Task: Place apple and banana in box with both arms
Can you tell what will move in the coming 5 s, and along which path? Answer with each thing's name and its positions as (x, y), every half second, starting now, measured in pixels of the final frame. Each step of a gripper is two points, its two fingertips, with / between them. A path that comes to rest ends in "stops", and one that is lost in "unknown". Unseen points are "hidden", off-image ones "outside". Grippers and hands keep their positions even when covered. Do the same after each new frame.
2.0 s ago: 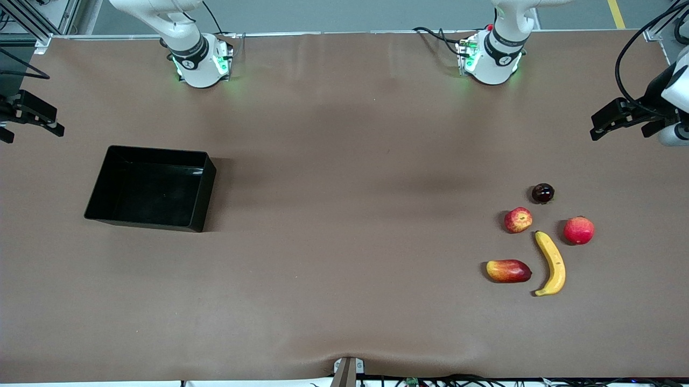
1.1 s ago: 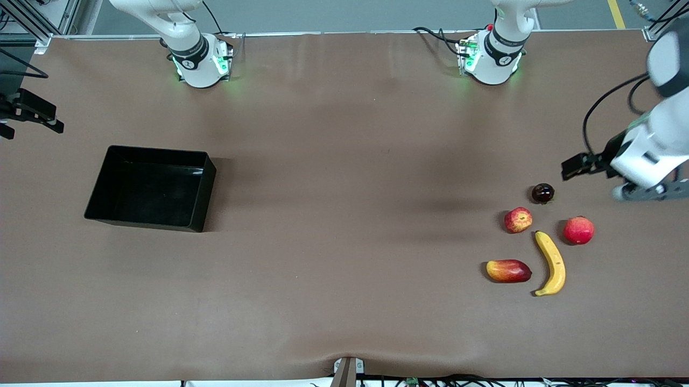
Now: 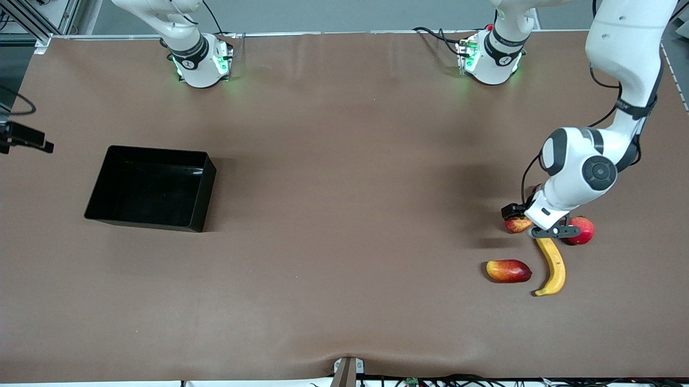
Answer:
black box: (151, 188) (151, 188) (151, 188) (153, 187) (164, 182) (175, 177) (198, 174) (273, 176) (341, 180) (365, 188) (372, 190)
red-yellow apple: (518, 220) (520, 221) (530, 224) (535, 218) (535, 215) (535, 212) (535, 209) (534, 205) (527, 202) (489, 199) (459, 199)
robot's left gripper: (507, 218)/(535, 217) (511, 224)/(531, 223) (523, 225)/(544, 224) (526, 216)/(549, 216) (525, 213)/(549, 212) (525, 212)/(550, 211) (526, 210)/(550, 209) (526, 210)/(551, 208) (517, 201)/(543, 199) (484, 197)/(509, 194) (420, 197)/(442, 195)
robot's right gripper: (9, 150)/(50, 149) (25, 183)/(61, 186) (48, 187)/(79, 191) (78, 187)/(103, 189) (101, 182)/(106, 183) (97, 174)/(99, 174) (142, 167)/(144, 167) (227, 168)/(229, 168) (289, 174)/(291, 174) (319, 185)/(321, 185) (307, 191)/(331, 191)

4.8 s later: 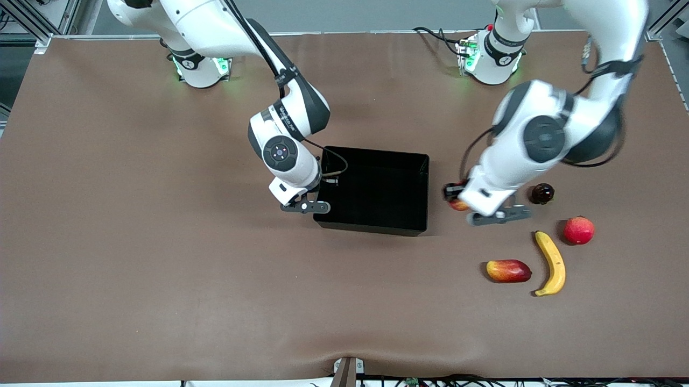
red-yellow apple: (459, 199) hidden hidden (394, 174) stops
yellow banana: (553, 263) (553, 263) (553, 263) (553, 263) (553, 263) (553, 263) (553, 263) (554, 265) (545, 265) (469, 244) (393, 214)
robot's left gripper: (449, 199)/(473, 196) (392, 187)/(413, 186) (386, 179)/(406, 178) (384, 182)/(410, 180) (435, 211)/(468, 203) (520, 243)/(554, 240) (548, 259)/(580, 258) (548, 263)/(566, 263) (545, 270)/(557, 270) (477, 251)/(489, 252) (385, 212)/(396, 212)
robot's right gripper: (315, 188)/(329, 188) (289, 194)/(322, 193) (205, 183)/(242, 188) (103, 175)/(143, 183) (33, 158)/(74, 164) (27, 123)/(68, 130) (13, 128)/(55, 133) (17, 130)/(60, 132) stops

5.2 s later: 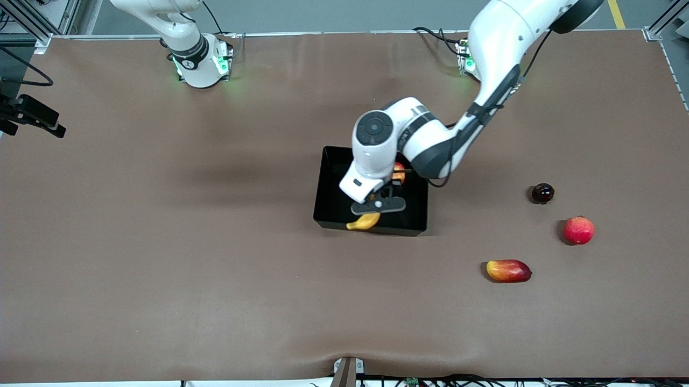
yellow banana: (368, 200) (348, 187) stops
robot's left gripper: (369, 201)/(380, 199) (349, 187)/(359, 186) (349, 189)/(360, 188) (367, 213)/(399, 206) (459, 218)/(495, 203) (530, 196)/(572, 184) (567, 153)/(611, 147) (565, 128)/(609, 123) (570, 126)/(614, 120) (577, 130)/(622, 123) (577, 129)/(622, 123)

